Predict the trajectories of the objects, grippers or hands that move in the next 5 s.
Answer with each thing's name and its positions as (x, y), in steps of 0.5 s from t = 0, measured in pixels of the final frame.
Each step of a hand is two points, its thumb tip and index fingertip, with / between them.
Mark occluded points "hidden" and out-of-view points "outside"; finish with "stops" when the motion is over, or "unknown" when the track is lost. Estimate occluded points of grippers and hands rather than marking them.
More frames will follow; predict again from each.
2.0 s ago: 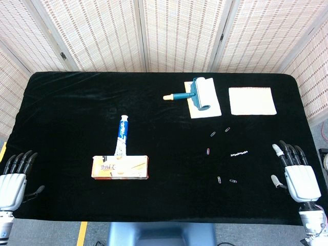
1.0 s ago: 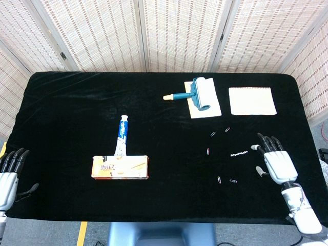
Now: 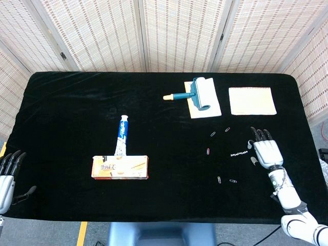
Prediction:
silver magnetic bead rod: (239, 154) (239, 154) (239, 154) (239, 154) (239, 153) (238, 153) (238, 151) (238, 150) (237, 148) (234, 147) (226, 147)
left robot hand: (35, 187)/(26, 153) (35, 187)/(25, 153) (35, 187)/(25, 153) (35, 187)/(25, 153) (35, 187)/(25, 153) (34, 188)/(24, 153) (34, 188)/(24, 154) (34, 188)/(24, 154) (34, 188)/(24, 154) (33, 187)/(23, 153) (31, 187)/(19, 153)
right robot hand: (252, 158)/(250, 148) (248, 156)/(247, 149) (247, 156)/(245, 149) (245, 155)/(244, 149) (245, 154)/(244, 150) (244, 153)/(243, 149) (244, 152)/(243, 148) (244, 150)/(243, 146) (243, 149)/(242, 145) (239, 147)/(238, 144) (231, 147)/(230, 144)

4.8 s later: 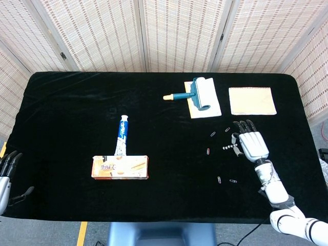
silver magnetic bead rod: (230, 147) (220, 147) (214, 146) (222, 140) (221, 135) (220, 132) (226, 130) (231, 130) (233, 129) (231, 131) (228, 144)
paper clip: (208, 151) (208, 151) (209, 150) (216, 144) (216, 139) (215, 136) (220, 134) (226, 134) (228, 133) (225, 135) (222, 147)
paper clip: (213, 134) (213, 134) (213, 134) (213, 134) (213, 134) (214, 133) (220, 132) (225, 131) (227, 130) (225, 132) (222, 144)
paper clip: (228, 130) hidden hidden hidden hidden hidden (228, 130) (228, 130) (227, 129) (225, 131) (222, 143)
left robot hand: (33, 187)/(22, 153) (29, 188)/(15, 154) (25, 188)/(10, 154) (27, 188)/(12, 154) stops
right robot hand: (235, 147)/(234, 143) (225, 147)/(224, 144) (218, 147)/(217, 143) (226, 141)/(225, 137) (225, 136)/(224, 132) (224, 133)/(223, 129) (230, 131)/(230, 127) (235, 131)/(235, 126) (237, 130)/(236, 126) (234, 132)/(234, 128) (232, 145)/(231, 141)

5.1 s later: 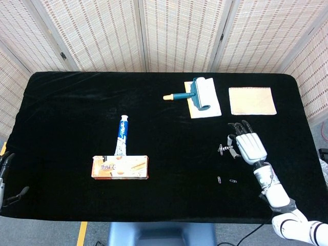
silver magnetic bead rod: (227, 148) (221, 165) (220, 174) (221, 176) (222, 178) (220, 166) (222, 144) (222, 138) (225, 136) stops
paper clip: (221, 152) (215, 169) (216, 178) (217, 180) (217, 181) (215, 169) (216, 148) (216, 141) (222, 142) (225, 142) (225, 142)
paper clip: (220, 149) (214, 166) (214, 175) (215, 177) (216, 178) (214, 166) (215, 145) (215, 138) (221, 140) (224, 141) (224, 141)
paper clip: (220, 147) (214, 164) (215, 173) (216, 175) (216, 176) (215, 165) (216, 143) (216, 137) (221, 140) (224, 141) (224, 141)
paper clip: (219, 180) (219, 180) (219, 180) (219, 180) (220, 181) (218, 169) (219, 148) (219, 142) (224, 142) (227, 142) (227, 142)
right robot hand: (231, 149)/(229, 145) (225, 166)/(223, 162) (224, 175)/(222, 171) (225, 177)/(223, 173) (226, 179)/(224, 175) (224, 167)/(223, 163) (225, 146)/(224, 141) (225, 139)/(224, 135) (230, 139)/(228, 121) (241, 147)/(238, 119) (253, 159)/(250, 131)

